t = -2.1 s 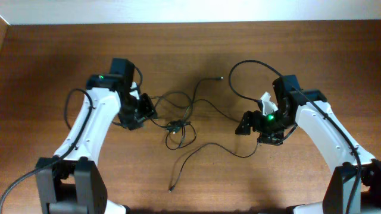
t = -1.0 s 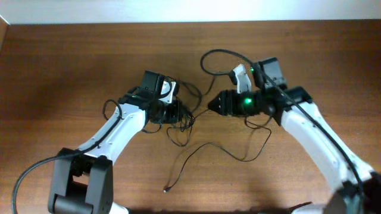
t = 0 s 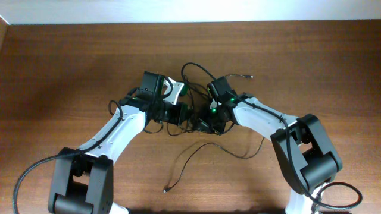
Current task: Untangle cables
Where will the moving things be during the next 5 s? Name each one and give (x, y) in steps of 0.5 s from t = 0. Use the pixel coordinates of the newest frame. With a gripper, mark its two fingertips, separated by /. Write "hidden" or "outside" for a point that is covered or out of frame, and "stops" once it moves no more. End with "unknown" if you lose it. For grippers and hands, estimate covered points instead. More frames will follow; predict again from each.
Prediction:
long thin black cable: (211, 143) (209, 142) (208, 141) (208, 141) (210, 141) (210, 141) (211, 142) (211, 142) (208, 143) (208, 144) (203, 144)
thin black cable: (185, 118) (190, 119) (192, 119) (194, 120) (195, 122) stops
robot's left gripper: (190, 115)/(190, 115) (179, 124)/(179, 124) (172, 124)/(172, 124) (150, 123)/(156, 120) (142, 125)/(165, 117) stops
robot's right gripper: (194, 127)/(196, 128) (200, 125)/(200, 125) (232, 120)/(232, 120) (235, 118)/(241, 119) (234, 108)/(260, 116) (222, 126)/(236, 129) (238, 129)/(265, 137) (243, 129)/(259, 136) (250, 134)/(250, 135) (249, 135)/(249, 135) (236, 131)/(237, 131)

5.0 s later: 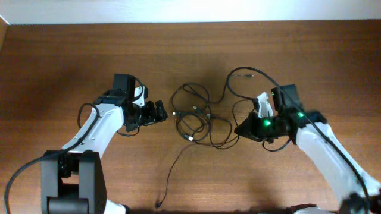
long thin black cable: (203, 144) (226, 123) (283, 77) (258, 68) (233, 59) (240, 46) (281, 68) (295, 121) (299, 135) stops
black USB cable: (202, 99) (206, 99) (208, 97) stops
thin black cable: (198, 122) (201, 122) (205, 121) stops
robot's right gripper: (236, 131)/(237, 131) (256, 103)/(256, 103) (349, 46)/(349, 47) (369, 89)/(369, 89) (293, 38)/(294, 38) (218, 5)/(218, 5) (327, 41)/(327, 41) (328, 95)/(346, 119) (318, 127)/(340, 152) (270, 121)/(271, 121) (247, 137)/(247, 137)

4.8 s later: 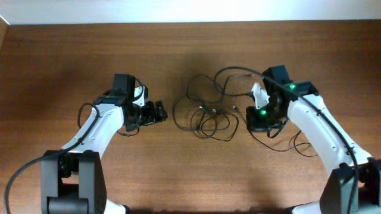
long thin black cable: (300, 138) (300, 138) (324, 138) stops
thin black cable: (207, 121) (207, 121) (207, 121) (207, 121) (207, 121) (207, 121) (207, 121) (207, 121) (207, 121) (207, 121) (206, 108)
robot's left gripper: (143, 123)/(166, 116) (143, 123)/(166, 116) (143, 123)/(166, 116) (143, 123)/(166, 116) (143, 123)/(166, 116) (143, 123)/(166, 116) (143, 123)/(166, 116) (143, 123)/(166, 116) (146, 88)/(171, 79) (186, 77)/(202, 80) (194, 65)/(194, 65)
robot's right gripper: (248, 129)/(248, 129) (243, 138)/(243, 138) (287, 120)/(291, 123) (249, 122)/(272, 132) (249, 122)/(272, 132) (249, 122)/(272, 132) (239, 114)/(239, 114) (220, 101)/(233, 103) (237, 99)/(251, 105) stops

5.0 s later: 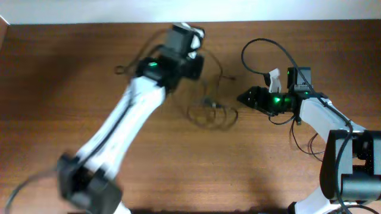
long thin black cable: (324, 137) (324, 137) (324, 137) (325, 138) (328, 145) stops
black USB cable: (210, 95) (174, 95) (167, 89) (167, 89) (167, 89) (174, 90) (207, 92) (228, 93) stops
thin black cable: (206, 108) (188, 83) (125, 149) (73, 112) (79, 126) (84, 123) (112, 102) (135, 97) (154, 118) (158, 128) (153, 127)
robot's left gripper: (194, 65)/(194, 65) (175, 79)/(175, 79) (85, 106)/(85, 106) (33, 104)/(33, 104) (35, 109)/(35, 109) (43, 108)/(43, 108) (81, 85)/(81, 85) (94, 58)/(94, 58) (127, 102)/(127, 102) (128, 118)/(152, 118) (121, 107)/(150, 109)
robot's right gripper: (238, 98)/(251, 104) (232, 95)/(236, 99) (232, 97)/(236, 104) (215, 100)/(221, 101) (144, 129)/(163, 112) (154, 117)/(155, 117) (201, 105)/(201, 105) (265, 115)/(265, 115) (260, 108)/(261, 108) (256, 106)/(256, 106) (255, 106)/(255, 105)

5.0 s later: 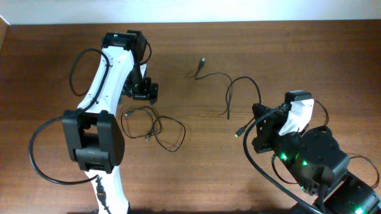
black USB cable: (229, 92) (228, 93) (224, 95) (223, 96) (222, 96) (217, 96) (207, 97) (206, 97) (205, 95) (202, 97) (201, 104)
thin black cable: (152, 127) (147, 124) (126, 115) (115, 111) stops
robot's left gripper: (122, 105)/(151, 107) (154, 127)/(158, 128) (106, 111)/(113, 110) (95, 99)/(124, 91) stops
robot's right gripper: (255, 106)/(255, 105) (255, 106)/(255, 106) (245, 102)/(246, 101) (244, 101)/(245, 101) (244, 101)/(245, 101) (247, 94)/(248, 94) (225, 109)/(227, 110) (202, 79)/(224, 73) (206, 83)/(223, 77) (211, 84)/(211, 84) (195, 97)/(195, 97)

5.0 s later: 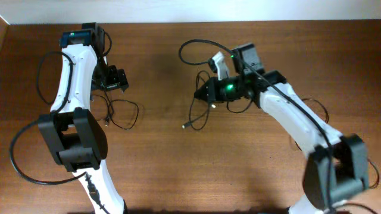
black USB cable: (199, 104) (221, 97) (242, 91) (261, 86) (270, 82) (263, 78) stops
thin black cable: (115, 111) (115, 111) (115, 111) (115, 111) (115, 111) (115, 111) (115, 111) (115, 111) (133, 108) (222, 128) (249, 140)
robot's left gripper: (95, 99)/(124, 91) (95, 99)/(124, 91) (95, 99)/(124, 91) (95, 99)/(124, 91) (95, 99)/(124, 91) (95, 99)/(124, 91) (95, 99)/(124, 91) (102, 89)/(120, 84) (114, 104)/(114, 104) (222, 114)/(222, 114) (243, 121)/(265, 131)
robot's right gripper: (195, 95)/(196, 95) (227, 107)/(228, 107) (260, 91)/(261, 91) (279, 76)/(302, 88) (282, 79)/(302, 94) (264, 80)/(283, 92) (276, 69)/(297, 82) stops

